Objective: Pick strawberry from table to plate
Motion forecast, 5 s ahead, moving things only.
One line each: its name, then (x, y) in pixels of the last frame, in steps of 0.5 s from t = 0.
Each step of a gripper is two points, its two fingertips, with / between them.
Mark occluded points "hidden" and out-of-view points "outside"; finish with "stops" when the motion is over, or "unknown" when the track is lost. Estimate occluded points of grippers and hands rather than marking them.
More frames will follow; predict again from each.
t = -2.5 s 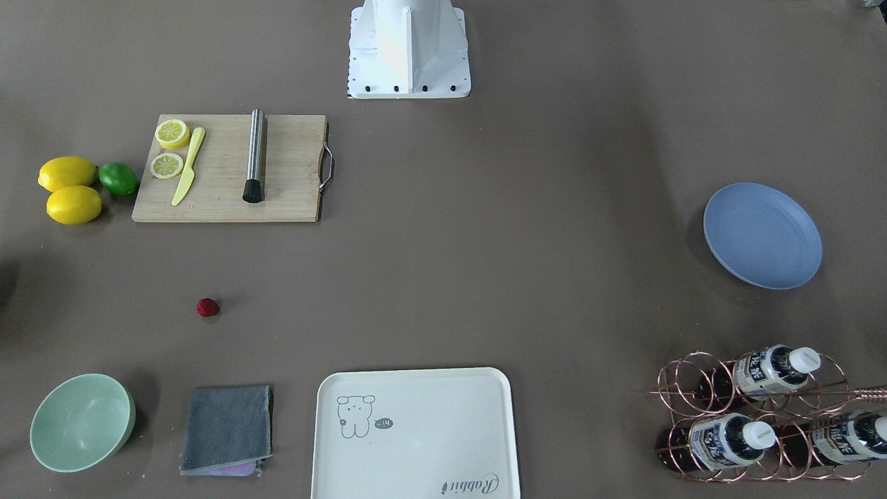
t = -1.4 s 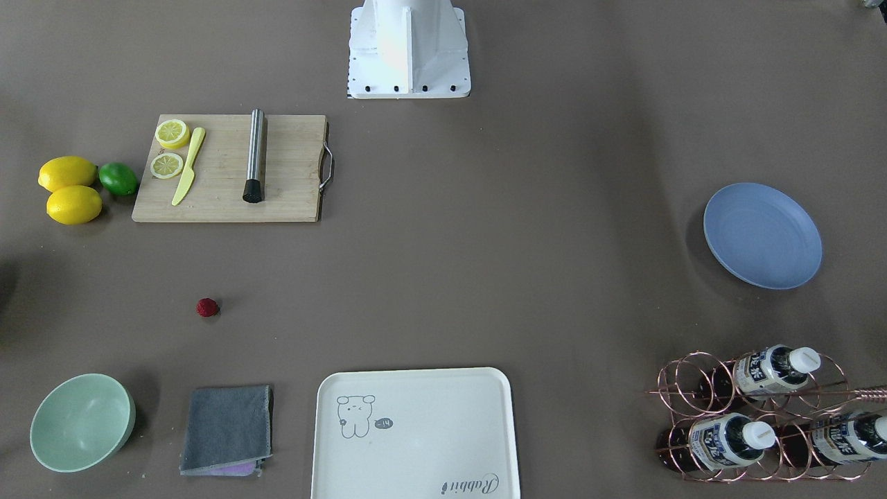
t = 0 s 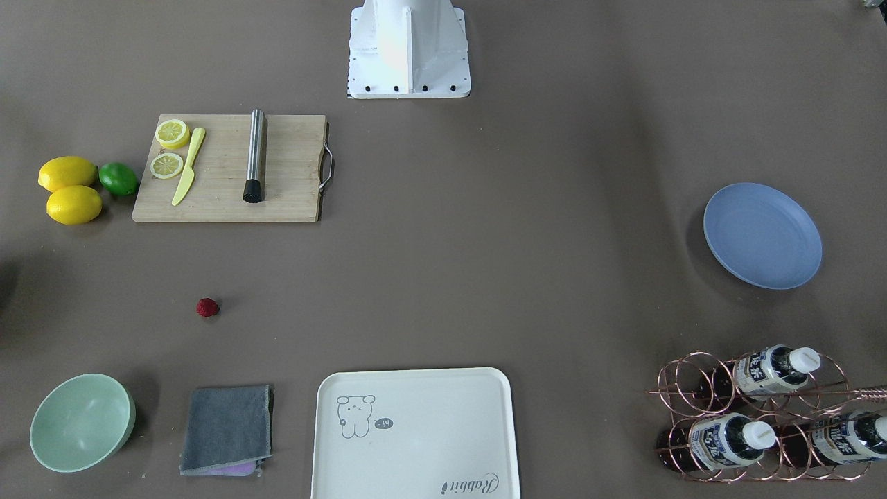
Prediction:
robot's left gripper: outside outside outside outside outside outside outside/(866, 236) (878, 245)/(837, 235) (852, 244)/(815, 233) (832, 246)/(803, 236) (804, 240)/(802, 240)
robot's right gripper: outside outside outside outside outside outside (98, 252)/(35, 264) (130, 249)/(71, 263) (145, 246)/(88, 260) (158, 246)/(103, 259) (162, 247)/(107, 260)

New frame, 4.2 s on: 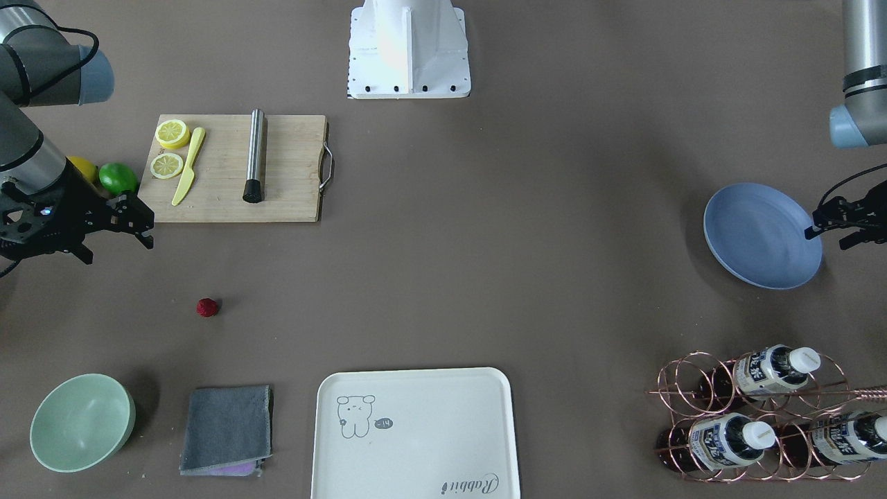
blue plate: (762, 236) (760, 236) (751, 231) (659, 231) (548, 236) (457, 232) (410, 228) (405, 238) (415, 251) (425, 264) (427, 266)
robot's left gripper: (844, 245)/(810, 234) (823, 245)/(802, 238) (796, 238)/(794, 237) (746, 228)/(744, 227) (627, 235)/(625, 235) (505, 227)/(503, 227) (462, 217)/(460, 217) (473, 238)/(471, 238) (497, 256)/(478, 254) (512, 252)/(468, 248) (512, 251)/(468, 247)
robot's right gripper: (150, 245)/(94, 259) (160, 246)/(106, 260) (162, 246)/(107, 260) (164, 248)/(111, 261) (183, 282)/(131, 288) (199, 306)/(148, 310) (208, 302)/(158, 305) (218, 298)/(169, 301) (223, 296)/(175, 299) (225, 297)/(186, 300) (225, 307)/(192, 309)

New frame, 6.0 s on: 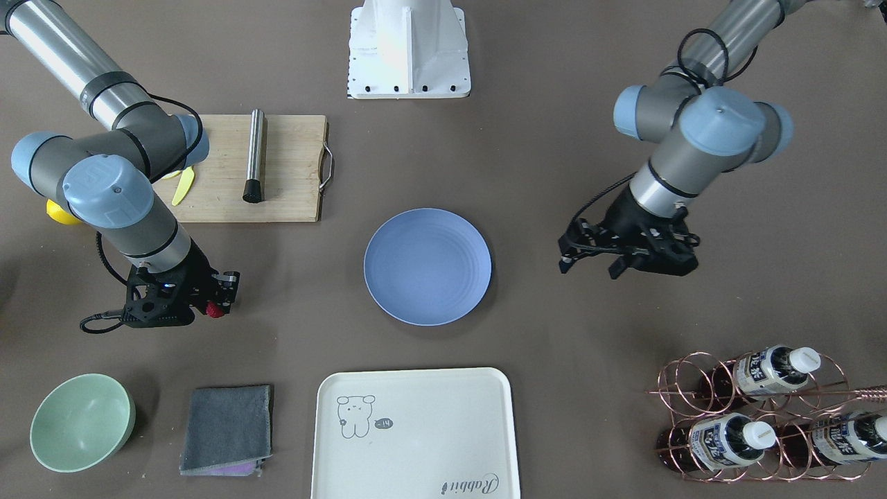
red strawberry: (213, 308) (301, 290) (376, 270) (412, 262) (425, 261) stops
robot's left gripper: (646, 281)/(599, 274) (865, 278)/(807, 266) outside outside outside outside outside outside outside outside outside
robot's right gripper: (234, 310)/(216, 311) (312, 298)/(294, 297) (395, 266)/(377, 265) (423, 268)/(406, 266) (435, 265)/(418, 264) (438, 264)/(421, 263) (439, 264)/(419, 263) (453, 266)/(403, 266) (375, 292)/(317, 293) (163, 279)/(91, 288) outside

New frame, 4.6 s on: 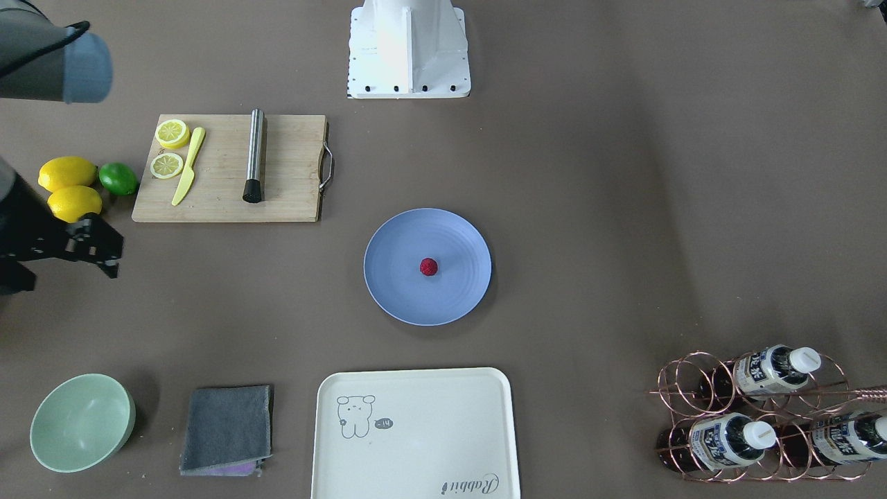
robot's right gripper: (118, 273)/(43, 284) outside outside outside outside outside outside outside outside outside outside

